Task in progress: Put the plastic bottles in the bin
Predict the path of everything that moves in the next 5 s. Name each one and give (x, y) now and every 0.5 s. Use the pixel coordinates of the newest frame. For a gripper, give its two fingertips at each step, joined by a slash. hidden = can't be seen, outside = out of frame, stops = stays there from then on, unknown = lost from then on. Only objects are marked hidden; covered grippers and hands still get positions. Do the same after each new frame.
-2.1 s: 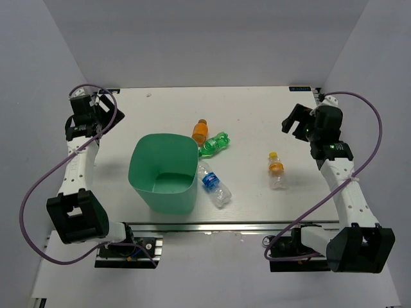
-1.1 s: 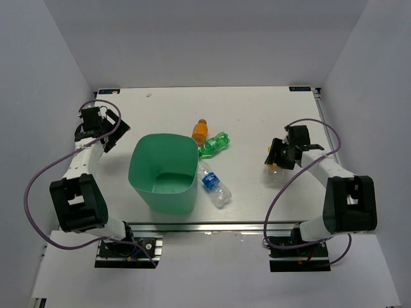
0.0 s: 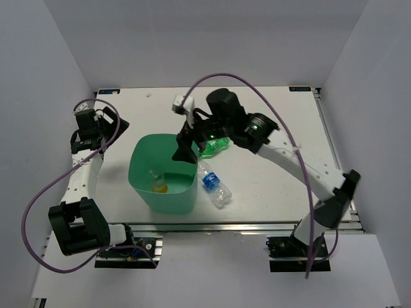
clear bottle with yellow cap and orange label: (158, 183) (173, 189) (177, 186) (172, 185) (171, 185) (165, 186) stops
clear bottle with white cap and blue label: (213, 184) (212, 183) (213, 181) (201, 161) (175, 125) (176, 166) (170, 175) stops
clear bottle with blue cap and blue label: hidden hidden hidden hidden hidden hidden hidden hidden hidden (145, 107) (160, 139)
robot's left gripper: (113, 137)/(127, 123) (117, 144)/(131, 130) (126, 150)/(141, 137) (124, 150)/(140, 137) (125, 152)/(141, 139) (130, 161)/(145, 148) (136, 163)/(153, 153) (140, 164)/(154, 159) (133, 154)/(143, 149) (125, 95)/(136, 89) (151, 138)/(162, 137)
robot's right gripper: (172, 157)/(178, 137) (212, 172)/(225, 157) (207, 189)/(218, 179) (213, 148)/(222, 143) (177, 124)/(184, 114) (153, 154)/(160, 134) (169, 137)/(179, 121) (185, 130)/(195, 118) (206, 130)/(218, 119) (228, 124)/(243, 117) (227, 127)/(242, 124)

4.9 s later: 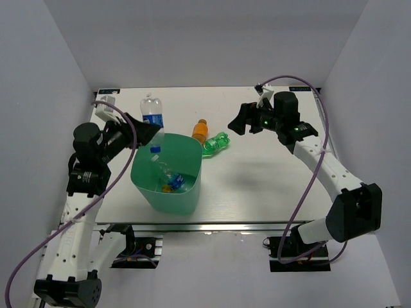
clear bottle with blue cap and blue label: (153, 122) (173, 171) (173, 181) stops
green bottle: (214, 145) (214, 145) (214, 145) (210, 142) (216, 127) (195, 106) (184, 178) (181, 188) stops
orange bottle: (200, 132) (200, 132) (200, 132) (194, 128) (192, 127) (192, 128) (197, 131) (201, 133) (207, 134) (209, 136) (212, 128)
robot's left gripper: (150, 127)/(159, 125) (142, 129)/(158, 125) (123, 119)/(137, 105) (124, 142)/(137, 129) (128, 144)/(141, 131) (131, 145)/(144, 133) (133, 148)/(146, 135) (131, 150)/(144, 137) (130, 154)/(144, 142) stops
robot's right gripper: (228, 125)/(243, 121) (224, 132)/(240, 133) (216, 141)/(232, 146) (209, 133)/(221, 140) (213, 126)/(223, 130) (181, 105)/(189, 92) (165, 147)/(170, 126) (212, 85)/(230, 82) (207, 117)/(224, 123) (203, 131)/(218, 134) (208, 130)/(219, 131)

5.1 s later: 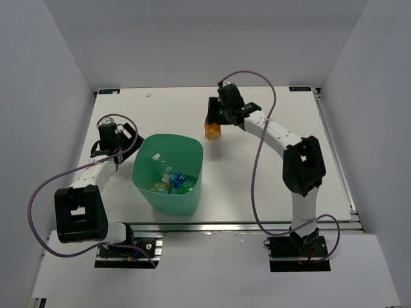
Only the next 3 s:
orange bottle: (213, 126) (187, 109) (179, 154) (187, 173) stops
robot's left gripper: (130, 152)/(144, 140) (133, 149)/(147, 138) (140, 150)/(153, 139) (146, 145)/(159, 137) (149, 144)/(161, 137) (147, 147)/(160, 139) (145, 148)/(158, 140)
robot's right gripper: (208, 120)/(219, 120) (178, 106)/(186, 94) (166, 158)/(169, 141) (170, 137)/(176, 120) (215, 93)/(228, 84) (229, 135)/(245, 133) (229, 130)/(246, 128)

